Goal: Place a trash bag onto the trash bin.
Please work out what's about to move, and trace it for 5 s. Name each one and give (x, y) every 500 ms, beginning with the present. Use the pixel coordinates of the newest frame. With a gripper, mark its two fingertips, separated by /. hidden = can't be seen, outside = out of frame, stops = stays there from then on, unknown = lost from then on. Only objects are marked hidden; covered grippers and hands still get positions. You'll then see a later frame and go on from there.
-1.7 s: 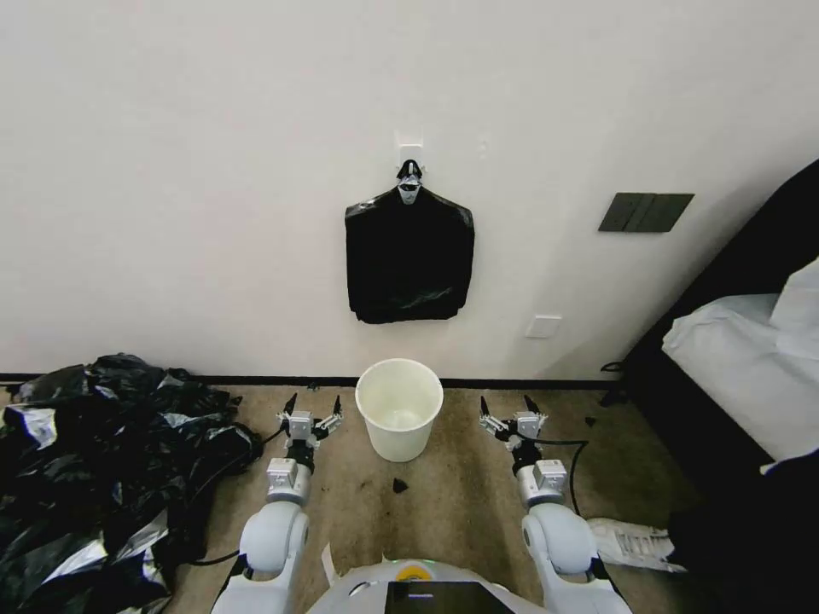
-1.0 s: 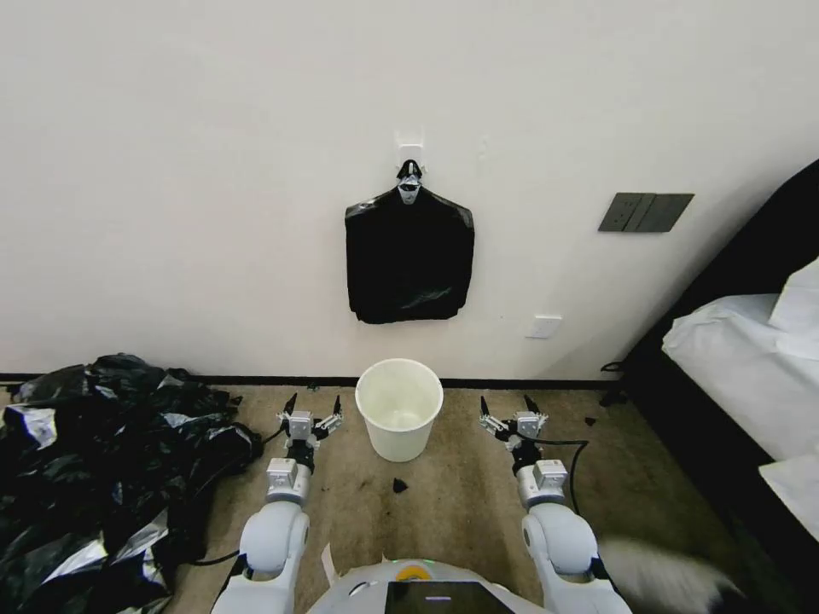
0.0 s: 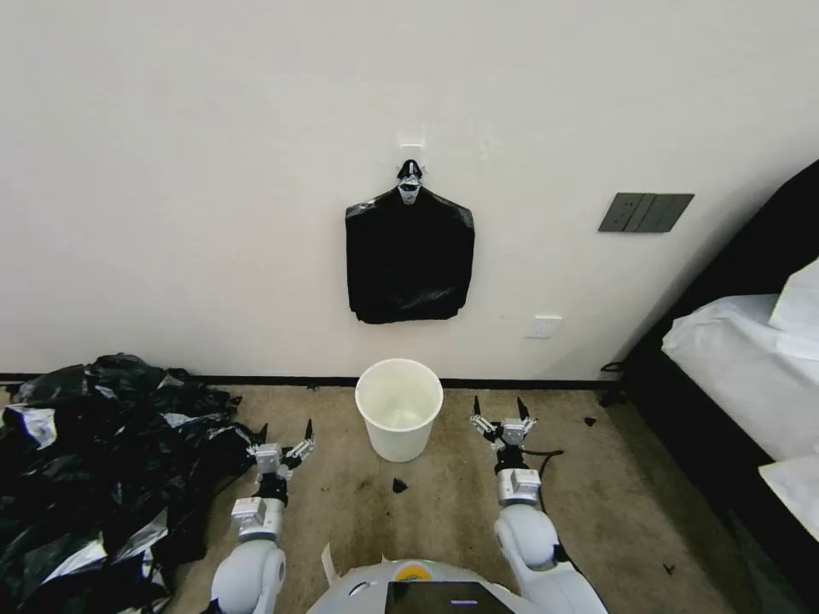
robot's left gripper: (267, 423)/(310, 419) (253, 387)/(300, 388) (242, 372)/(293, 369) (242, 386)/(293, 382) (243, 390)/(294, 385) (238, 391)/(288, 385) (242, 391)/(291, 385) (242, 393)/(291, 387) (246, 395)/(293, 389) (251, 394)/(298, 389) (256, 394)/(303, 389)
robot's right gripper: (518, 399)/(477, 397) (521, 364)/(477, 365) (505, 329)/(466, 326) (431, 273)/(412, 251) (408, 215)/(401, 175) (408, 212)/(400, 173) (410, 195)/(406, 177) (409, 188)/(409, 188) (410, 211)/(409, 211) (407, 249)/(407, 249) (404, 290)/(404, 290)

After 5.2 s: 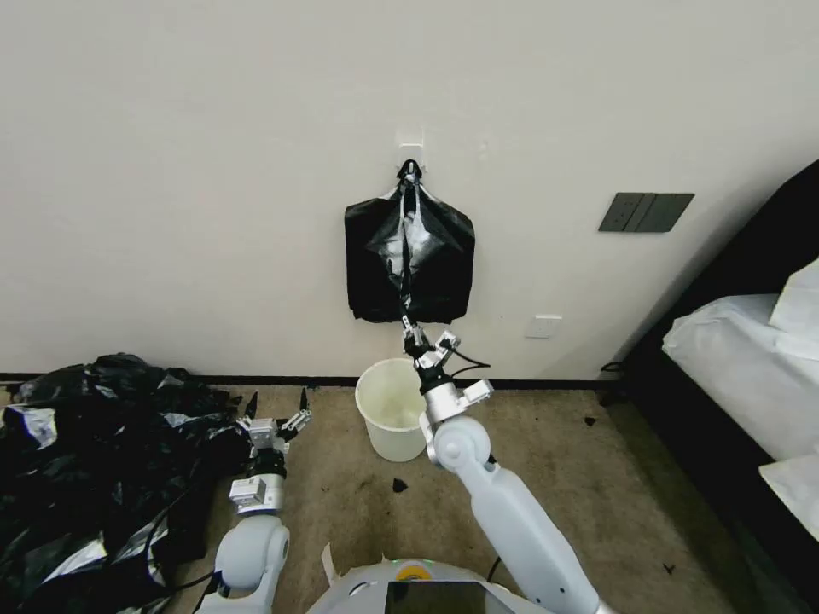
robot's left gripper: (257, 393)/(304, 388) (268, 383)/(314, 381) (306, 300)/(350, 327) (351, 236)/(370, 287) (381, 250)/(387, 300) (382, 250)/(387, 286) (376, 268)/(378, 276) (377, 248)/(377, 248) (376, 257)/(376, 257) stops
robot's right gripper: (403, 305)/(403, 305) (393, 330)/(393, 330) (388, 328)/(388, 328) (383, 327)/(383, 327) (380, 322)/(380, 322) (370, 326)/(370, 326) (373, 322)/(373, 322) (378, 324)/(377, 325) (453, 278)/(428, 281) (471, 250)/(428, 267) (450, 243)/(426, 256)

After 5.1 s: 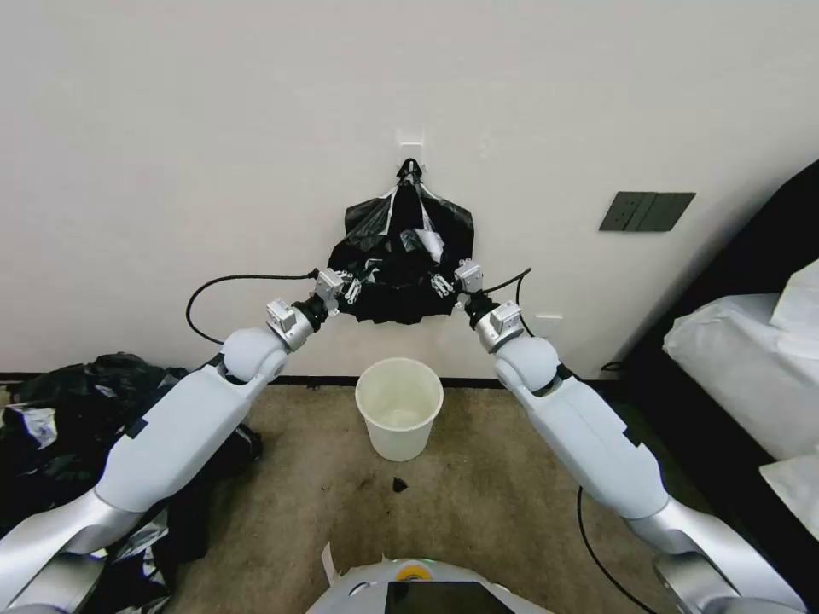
black trash bag: (399, 261) (401, 262) (399, 292) (396, 329) (394, 359) (394, 367) (397, 379) (394, 369) (391, 355) (392, 348) (395, 364)
robot's left gripper: (374, 263)/(375, 264) (370, 272)/(370, 272) (352, 290)/(352, 290) (343, 317)/(343, 317) (359, 334)/(359, 334) (375, 360)/(375, 360) (391, 385)/(391, 385) (377, 367)/(377, 367) (357, 339)/(357, 340) (356, 336)/(356, 336) (355, 355)/(355, 355)
robot's right gripper: (445, 247)/(427, 258) (438, 266)/(438, 267) (440, 317)/(440, 317) (438, 324)/(438, 324) (438, 327)/(438, 327) (433, 342)/(433, 342) (430, 354)/(430, 354) (431, 340)/(431, 340) (428, 318)/(428, 318) (430, 307)/(430, 307) (416, 324)/(416, 324)

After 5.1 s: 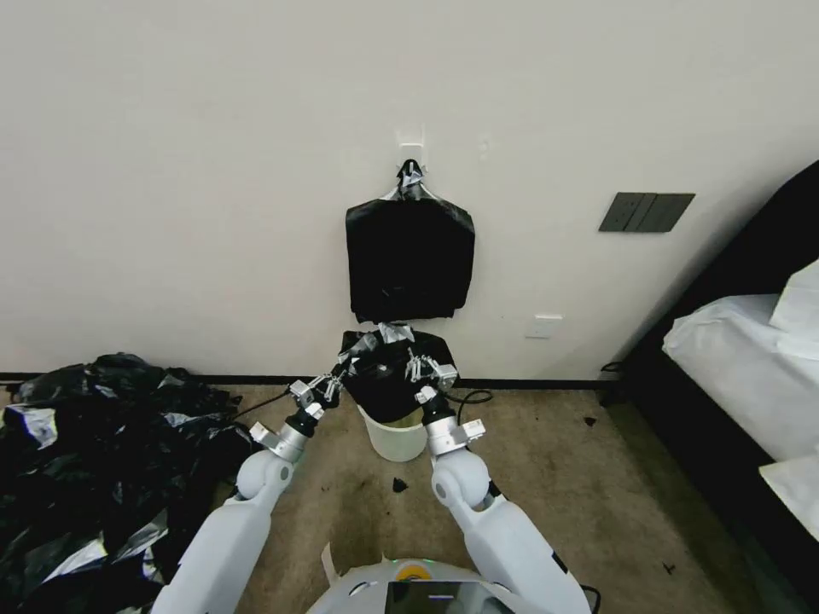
black trash bag: (395, 368) (384, 359) (388, 366) (392, 373) (394, 381) (396, 390) (395, 398) (394, 408) (393, 416) stops
robot's left gripper: (352, 356)/(352, 356) (331, 345)/(331, 345) (339, 351)/(339, 352) (354, 370)/(354, 370) (359, 378)/(360, 378) (371, 392)/(371, 392) (370, 400)/(370, 400) (352, 412)/(352, 412) (350, 422)/(350, 423) stops
robot's right gripper: (411, 333)/(411, 333) (411, 326)/(411, 326) (416, 348)/(416, 348) (400, 374)/(400, 374) (409, 370)/(409, 370) (418, 382)/(418, 382) (424, 387)/(424, 387) (435, 406)/(435, 406) (444, 432)/(444, 432) (445, 427)/(445, 427) (447, 423)/(447, 423)

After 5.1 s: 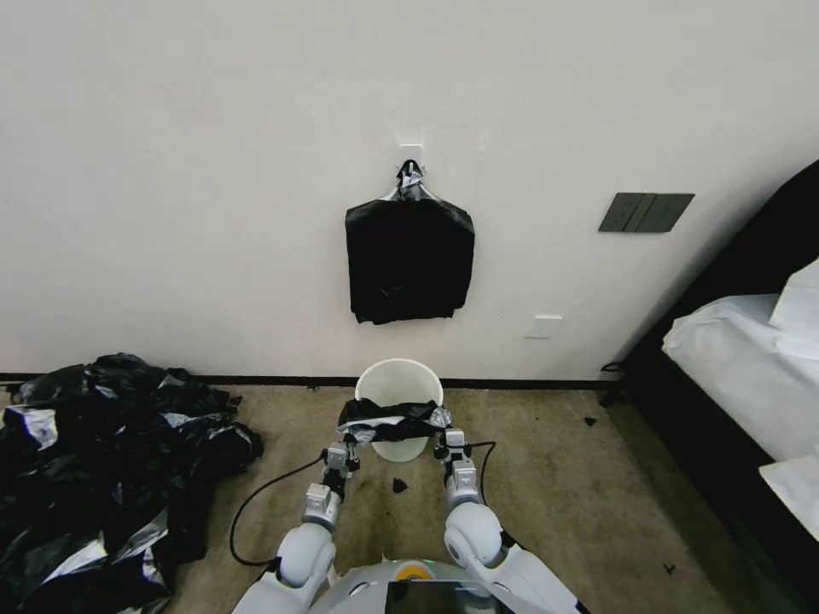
white trash bin: (399, 409) (399, 409) (399, 409) (399, 409) (399, 409) (399, 409) (397, 406) (396, 404) (397, 403) (412, 411) (419, 415)
robot's left gripper: (355, 426)/(355, 426) (347, 424)/(356, 426) (325, 424)/(355, 429) (312, 418)/(353, 427) (286, 401)/(326, 417) (244, 389)/(286, 401) (227, 392)/(272, 398) (228, 395)/(274, 401) (240, 402)/(285, 409) (247, 403)/(290, 409) (250, 402)/(294, 408)
robot's right gripper: (447, 423)/(446, 423) (439, 425)/(433, 426) (452, 430)/(424, 431) (462, 435)/(419, 439) (471, 406)/(428, 411) (465, 377)/(426, 381) (451, 358)/(421, 365) (433, 366)/(416, 373) (433, 376)/(430, 376) (446, 407)/(444, 406) (457, 415)/(455, 414)

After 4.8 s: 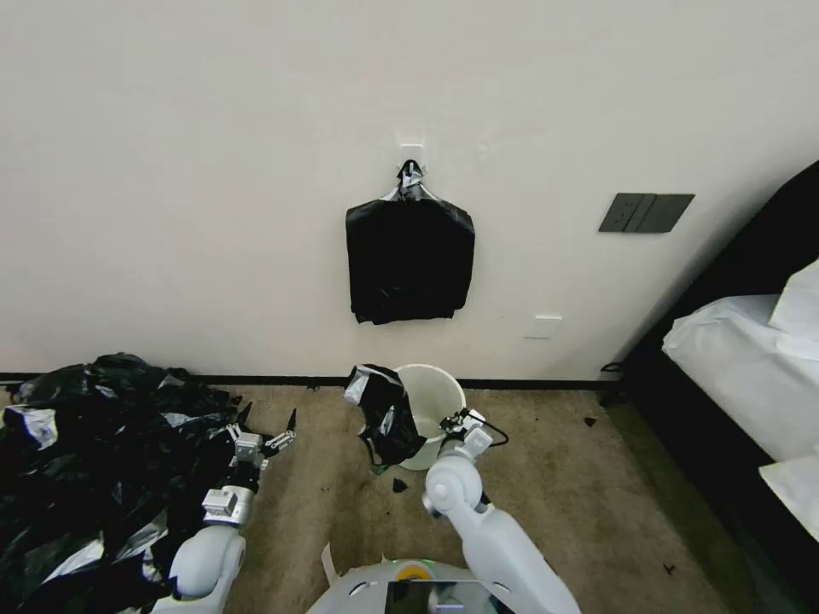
robot's left gripper: (251, 403)/(295, 409) (250, 403)/(294, 408) (253, 404)/(296, 409) (251, 408)/(294, 413) (254, 407)/(297, 412) (323, 401)/(357, 405) (339, 406)/(370, 398) (348, 404)/(378, 394) (359, 404)/(384, 399) (369, 398)/(382, 396) (374, 403)/(375, 403)
robot's right gripper: (460, 415)/(458, 414) (456, 418)/(453, 415) (460, 397)/(437, 386) (406, 383)/(371, 395) (401, 381)/(381, 386) (406, 376)/(405, 376) (402, 381)/(402, 382) (397, 381)/(396, 381) (394, 379)/(394, 379) (394, 373)/(394, 373) (410, 365)/(410, 365)

